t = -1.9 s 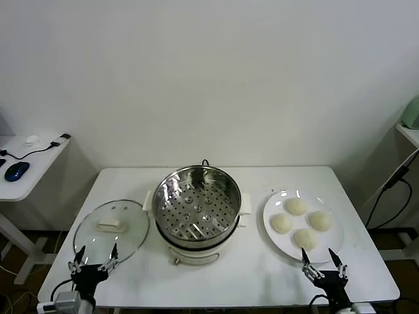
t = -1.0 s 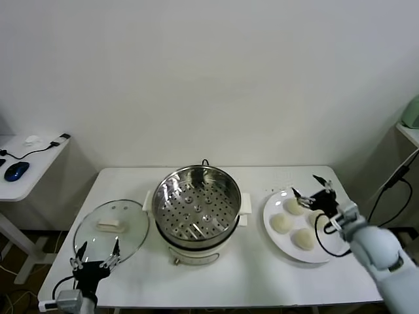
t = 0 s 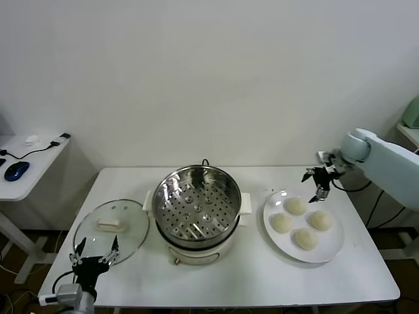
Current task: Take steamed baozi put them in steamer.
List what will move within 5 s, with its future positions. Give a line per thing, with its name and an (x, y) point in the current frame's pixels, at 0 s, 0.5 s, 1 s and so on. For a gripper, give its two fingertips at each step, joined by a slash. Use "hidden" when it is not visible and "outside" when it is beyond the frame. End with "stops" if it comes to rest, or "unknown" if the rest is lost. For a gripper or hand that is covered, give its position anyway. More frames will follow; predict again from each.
white steamed baozi: (296, 206) (296, 206) (296, 206) (294, 206) (292, 198) (276, 172) (232, 178) (202, 184) (197, 187) stops
robot's right gripper: (303, 183)/(309, 203) (299, 187)/(305, 206) (296, 193)/(299, 212) (297, 198)/(299, 217) (296, 193)/(298, 209) (264, 147)/(271, 164) (208, 167)/(227, 180) (192, 184)/(212, 189) (188, 186)/(208, 189) (186, 181)/(210, 186) (235, 157)/(256, 171)

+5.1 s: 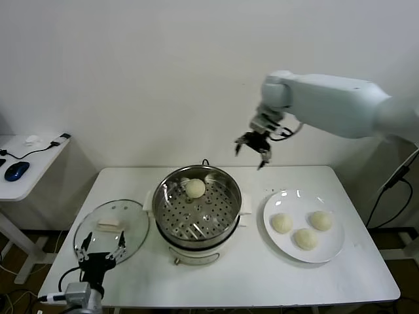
white steamed baozi: (282, 223) (282, 223) (282, 223) (282, 223) (282, 215) (260, 189) (203, 180) (182, 199) (178, 206) stops
robot's left gripper: (90, 234)/(121, 233) (91, 237)/(122, 236) (94, 239)/(125, 237) (94, 238)/(124, 237) (94, 237)/(125, 236) (98, 234)/(129, 233) stops
robot's right gripper: (253, 159)/(272, 176) (290, 196)/(298, 218) (288, 212)/(291, 234) (283, 214)/(285, 233) (284, 208)/(287, 224) (263, 160)/(264, 178) (201, 173)/(201, 192) (184, 193)/(182, 212) (181, 195)/(178, 219) (215, 173)/(217, 196) (292, 193)/(298, 216)

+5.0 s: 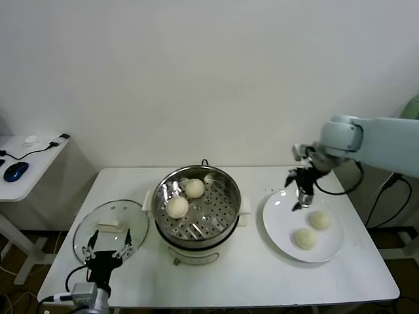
white steamed baozi: (305, 239) (305, 239) (305, 239) (305, 236) (284, 190) (225, 181) (199, 217) (194, 228) stops
robot's right gripper: (292, 193)/(298, 216) (307, 221)/(312, 245) (306, 227)/(310, 250) (305, 229)/(309, 246) (284, 181)/(291, 200) (210, 178)/(230, 192) (189, 217)/(212, 223) (183, 228)/(208, 233) (196, 203)/(223, 210) (277, 160)/(297, 178) (318, 186)/(330, 207)

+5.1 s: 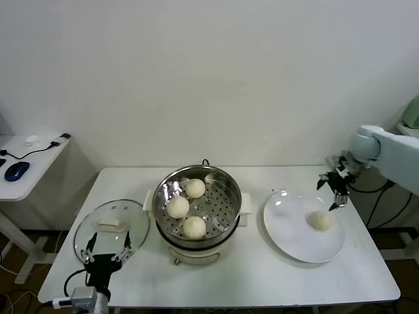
white steamed baozi: (320, 220) (320, 220) (320, 219) (321, 215) (283, 180) (235, 178) (217, 193) (217, 202) (217, 211) stops
robot's left gripper: (95, 234)/(127, 233) (95, 236)/(127, 234) (95, 236)/(126, 234) (96, 234)/(127, 233) (97, 232)/(129, 230) (99, 229)/(131, 228) (98, 229)/(130, 228) (98, 229)/(129, 227) (97, 228)/(129, 227) (95, 225)/(127, 224) (95, 222)/(127, 222)
robot's right gripper: (320, 192)/(331, 213) (322, 209)/(331, 230) (319, 211)/(326, 229) (320, 207)/(326, 223) (286, 167)/(292, 183) (226, 165)/(230, 183) (217, 192)/(220, 210) (217, 197)/(221, 218) (214, 185)/(219, 208) (220, 129)/(213, 151) (285, 124)/(266, 137)

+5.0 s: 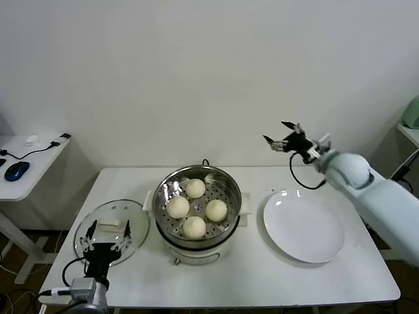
glass lid with white handle: (111, 234) (111, 234) (111, 234) (111, 234) (111, 234) (111, 234) (111, 234) (110, 230) (107, 225) (92, 210) (110, 190)
robot's left gripper: (95, 222)/(127, 222) (91, 221)/(123, 222) (75, 215)/(107, 220) (80, 222)/(99, 233) (87, 220)/(98, 233) (95, 214)/(103, 227) (100, 211)/(107, 223) (103, 217)/(105, 221) (102, 214)/(103, 215) (81, 195)/(82, 196) (93, 173)/(94, 174)
robot's right gripper: (285, 124)/(266, 137) (322, 180)/(299, 185) (318, 225)/(295, 228) (318, 234)/(294, 235) (322, 237)/(297, 238) (324, 237)/(299, 239) (325, 239)/(300, 241) (324, 239)/(299, 242) (325, 240)/(300, 242) (327, 238)/(301, 241) (324, 233)/(297, 236)

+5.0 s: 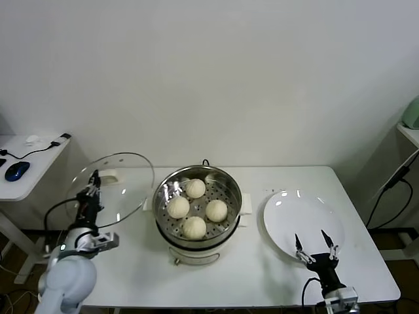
glass lid with white handle: (110, 190) (158, 195) (180, 199) (196, 202) stops
robot's left gripper: (93, 173)/(94, 174) (142, 175)/(143, 176) (180, 178)/(181, 180) (188, 181)/(189, 183) (190, 182)/(190, 184) (190, 183)/(191, 186) (191, 178)/(194, 192) (183, 176)/(193, 194) (120, 181)/(150, 192) (96, 217)/(126, 219) (103, 239)/(131, 240)

